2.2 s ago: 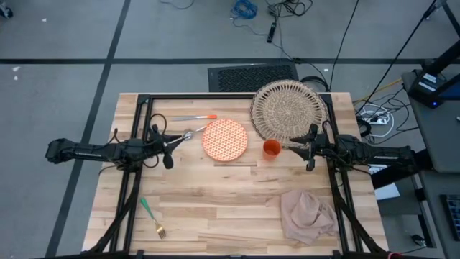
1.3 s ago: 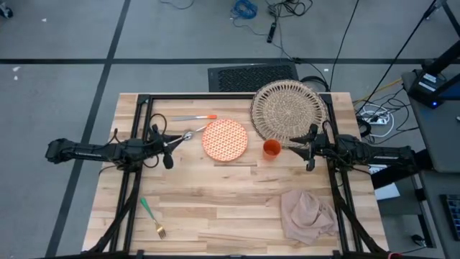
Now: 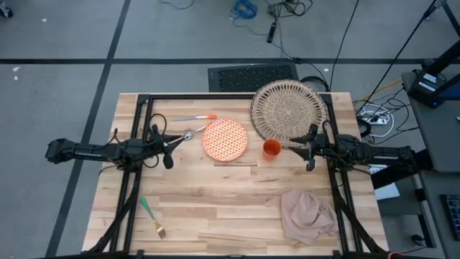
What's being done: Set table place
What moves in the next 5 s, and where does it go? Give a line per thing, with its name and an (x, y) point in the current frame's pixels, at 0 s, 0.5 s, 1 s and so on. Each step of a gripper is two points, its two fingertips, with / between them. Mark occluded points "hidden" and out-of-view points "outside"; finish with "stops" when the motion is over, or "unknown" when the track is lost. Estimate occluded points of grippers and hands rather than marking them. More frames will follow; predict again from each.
robot's left gripper: (184, 139)/(185, 141) (184, 139)/(185, 141) (184, 139)/(185, 141) (184, 139)/(185, 141) (184, 139)/(185, 141) (183, 138)/(184, 140) (180, 129)/(181, 131) (161, 79)/(166, 84) (188, 98)/(190, 105) (202, 125)/(203, 131) (204, 137)/(204, 144)
robot's right gripper: (288, 147)/(289, 140) (288, 147)/(289, 140) (288, 147)/(289, 140) (288, 147)/(289, 140) (288, 147)/(289, 140) (288, 147)/(289, 140) (292, 141)/(293, 134) (320, 108)/(323, 99) (284, 128)/(285, 119) (286, 149)/(286, 142) (276, 162)/(276, 155)

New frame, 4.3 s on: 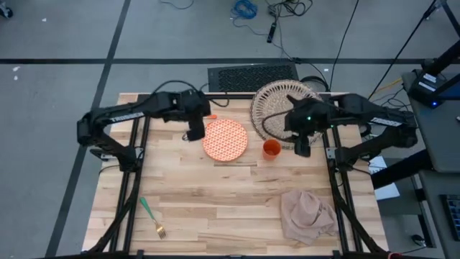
orange cup: (272, 150) (272, 149) (272, 149) (264, 137) (256, 126) (249, 114) (243, 108) (239, 104) stops
robot's left gripper: (200, 114)/(201, 120) (204, 134)/(205, 141) (205, 139)/(206, 146) (207, 142)/(208, 148) (207, 146)/(207, 152) (206, 155)/(206, 161) (206, 163)/(205, 170) (206, 164)/(205, 171) (206, 164)/(205, 170) (206, 161)/(206, 167) (209, 157)/(208, 163)
robot's right gripper: (284, 141)/(284, 133) (280, 161)/(279, 153) (273, 159)/(272, 152) (271, 162)/(271, 155) (265, 152)/(265, 152) (250, 123)/(250, 123) (243, 108)/(243, 108) (243, 110)/(243, 110) (241, 108)/(240, 103) (257, 109)/(257, 104) (276, 130)/(276, 126)

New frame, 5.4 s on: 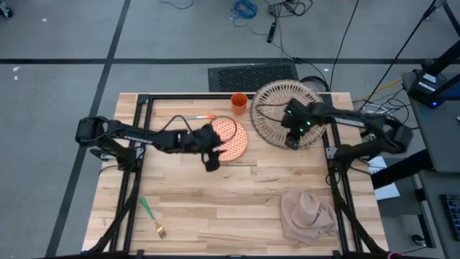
round woven placemat: (289, 114) (289, 114) (289, 114) (289, 114) (289, 113) (289, 113) (287, 117) (286, 120) (285, 123) stops
robot's left gripper: (226, 144)/(227, 150) (227, 128)/(229, 133) (223, 131)/(224, 137) (232, 125)/(233, 132) (232, 132)/(232, 138) (234, 133)/(234, 139) (234, 135)/(234, 141) (234, 135)/(234, 141) (233, 134)/(234, 140) (239, 146)/(238, 152) (249, 150)/(247, 155)
robot's right gripper: (287, 140)/(289, 136) (287, 134)/(290, 130) (285, 152)/(286, 146) (288, 156)/(289, 150) (291, 152)/(291, 147) (293, 144)/(294, 142) (292, 148)/(292, 148) (287, 155)/(287, 155) (280, 159)/(280, 159) (275, 165)/(276, 163) (273, 178)/(275, 170)

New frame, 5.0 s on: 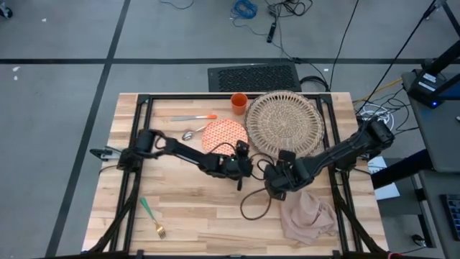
robot's left gripper: (249, 150)/(247, 155) (257, 149)/(255, 154) (257, 150)/(255, 155) (259, 146)/(257, 151) (257, 145)/(255, 150) (260, 148)/(257, 153) (260, 147)/(259, 150) (264, 144)/(263, 144) (263, 144)/(263, 144) (261, 146)/(261, 146) (259, 142)/(258, 148)
robot's right gripper: (273, 178)/(275, 170) (283, 174)/(284, 167) (280, 169)/(282, 162) (279, 166)/(280, 159) (278, 163)/(280, 156) (279, 163)/(280, 156) (279, 162)/(281, 157) (278, 163)/(279, 160) (281, 161)/(282, 156) (282, 162)/(285, 154) (296, 172)/(299, 164)

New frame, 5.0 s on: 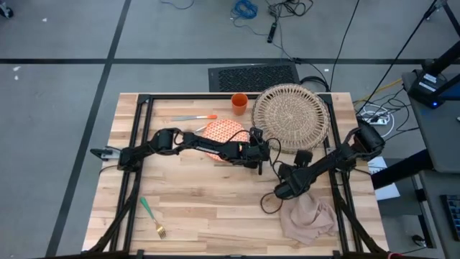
robot's right gripper: (296, 172)/(299, 164) (303, 170)/(306, 160) (304, 168)/(307, 158) (305, 169)/(307, 159) (305, 170)/(307, 160) (305, 170)/(306, 161) (304, 163)/(308, 155) (305, 155)/(309, 147) (305, 151)/(308, 144) (302, 149)/(306, 141) (299, 148)/(301, 140)

